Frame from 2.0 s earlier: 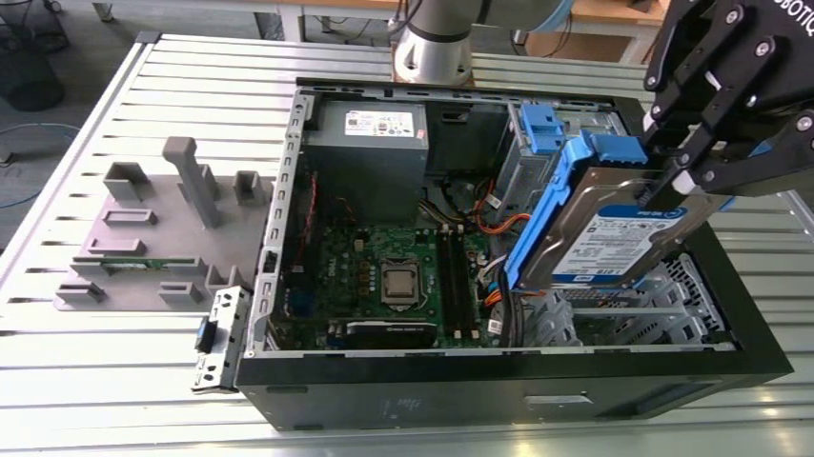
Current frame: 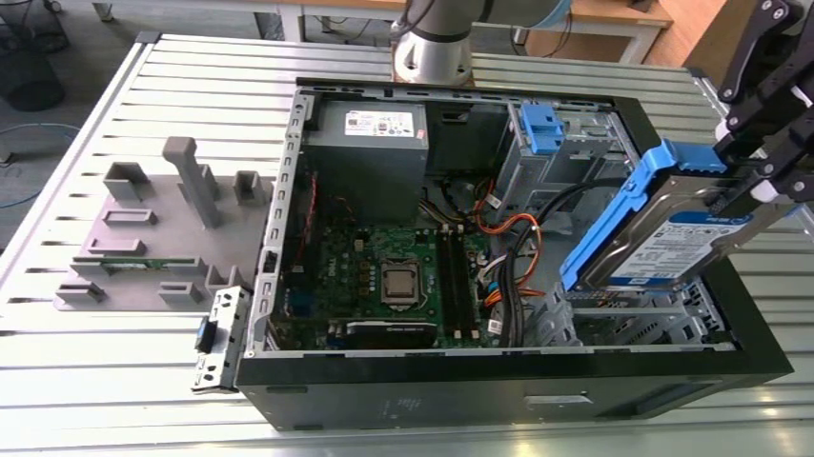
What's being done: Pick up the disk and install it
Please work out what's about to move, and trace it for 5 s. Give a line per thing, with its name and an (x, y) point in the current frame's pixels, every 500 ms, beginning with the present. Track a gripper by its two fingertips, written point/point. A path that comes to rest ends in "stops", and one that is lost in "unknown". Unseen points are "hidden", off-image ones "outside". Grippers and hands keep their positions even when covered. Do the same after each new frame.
hard disk in blue caddy: (675, 225) (680, 230) (681, 234) (680, 236) (680, 237) (680, 237) (680, 237) (679, 236) (676, 239) stops
gripper: (705, 178)/(722, 208) (711, 181)/(728, 211) (710, 186)/(727, 216) (707, 191)/(724, 221) (707, 192)/(724, 221) (707, 192)/(724, 221) (706, 192)/(723, 222) (705, 191)/(722, 220) (702, 194)/(718, 223) stops

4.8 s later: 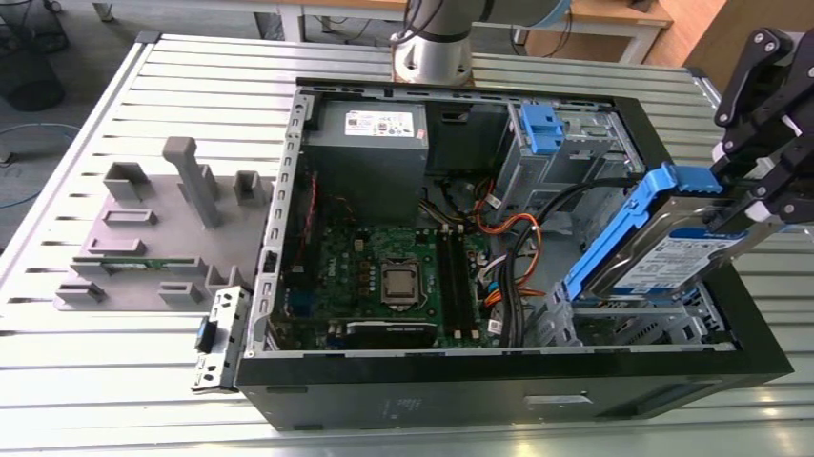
hard disk in blue caddy: (675, 240) (670, 245) (664, 251) (659, 257) (657, 258) (656, 259) (655, 260) (651, 265) (647, 268) (643, 271) (640, 274)
gripper: (702, 195)/(718, 224) (695, 202)/(711, 231) (688, 210)/(703, 238) (680, 217)/(694, 245) (677, 220)/(691, 248) (677, 220)/(691, 249) (677, 221)/(691, 249) (670, 227)/(684, 255) (665, 233)/(677, 261) (660, 237)/(673, 264) (658, 240)/(670, 267)

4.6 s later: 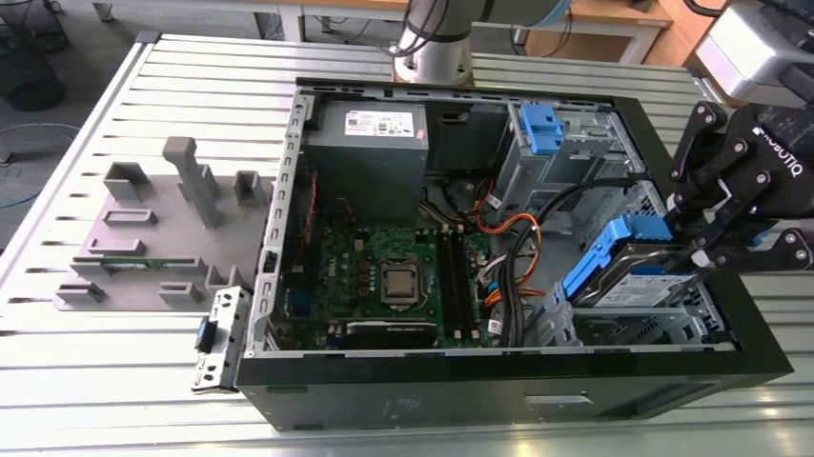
hard disk in blue caddy: (642, 272) (639, 275) (636, 278) (633, 282) (628, 286) (624, 290) (620, 294) (618, 296) (610, 304) (602, 312) (602, 312)
gripper: (660, 237)/(673, 265) (657, 241)/(669, 268) (651, 247)/(662, 273) (645, 252)/(656, 279) (640, 258)/(650, 284) (634, 263)/(644, 289) (629, 268)/(639, 294) stops

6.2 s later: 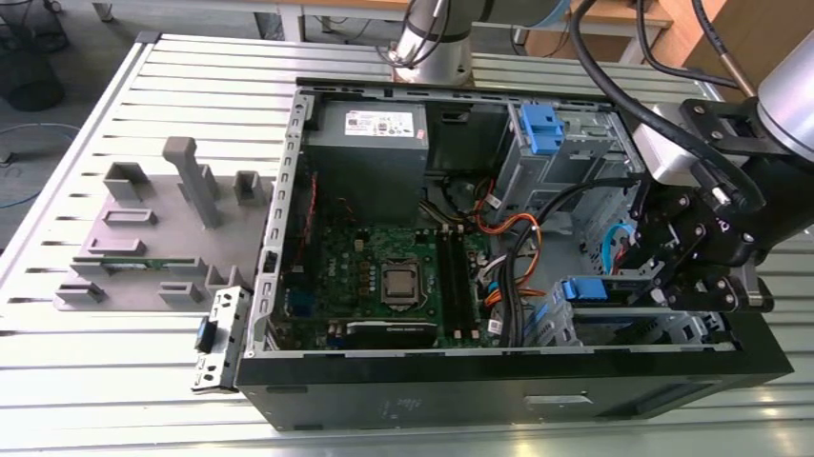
gripper: (626, 266)/(639, 298) (627, 265)/(639, 298) (628, 264)/(640, 297) (629, 263)/(642, 296) (629, 263)/(642, 296) (630, 262)/(643, 295) (633, 259)/(646, 293) (638, 254)/(651, 288) (640, 252)/(654, 286) stops

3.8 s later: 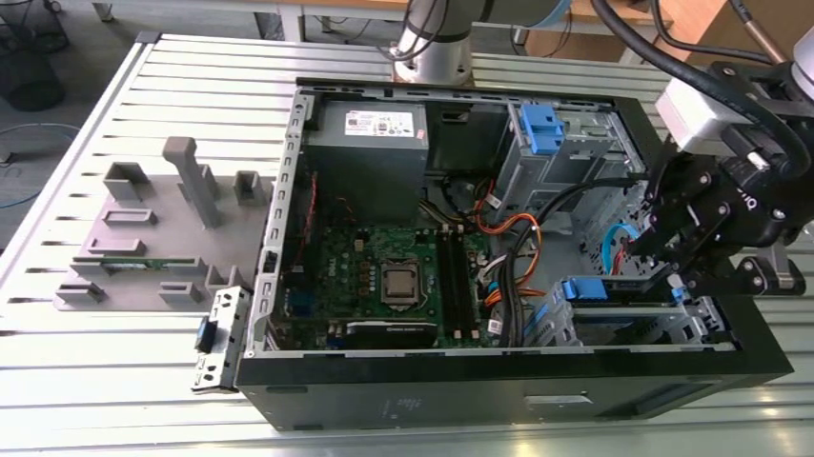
gripper: (640, 252)/(654, 286) (640, 251)/(654, 285) (638, 248)/(652, 282) (640, 245)/(654, 279) (639, 243)/(653, 276) (637, 237)/(650, 269) (634, 231)/(647, 263) (633, 228)/(646, 259) (641, 228)/(654, 259) stops

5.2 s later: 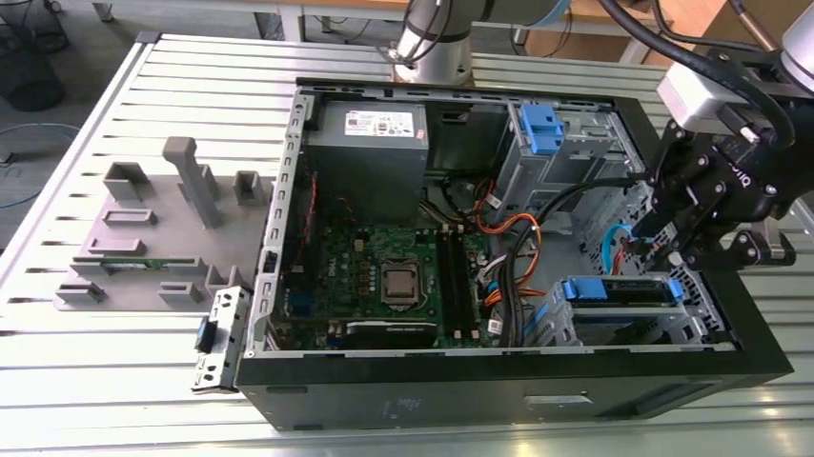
gripper: (642, 234)/(655, 265) (640, 237)/(653, 268) (640, 237)/(653, 268) (640, 237)/(653, 268) (642, 244)/(649, 262) (644, 250)/(647, 256) (644, 250)/(647, 256) (645, 251)/(647, 256) (645, 254)/(647, 260) (645, 257)/(648, 263) (644, 260)/(647, 266)

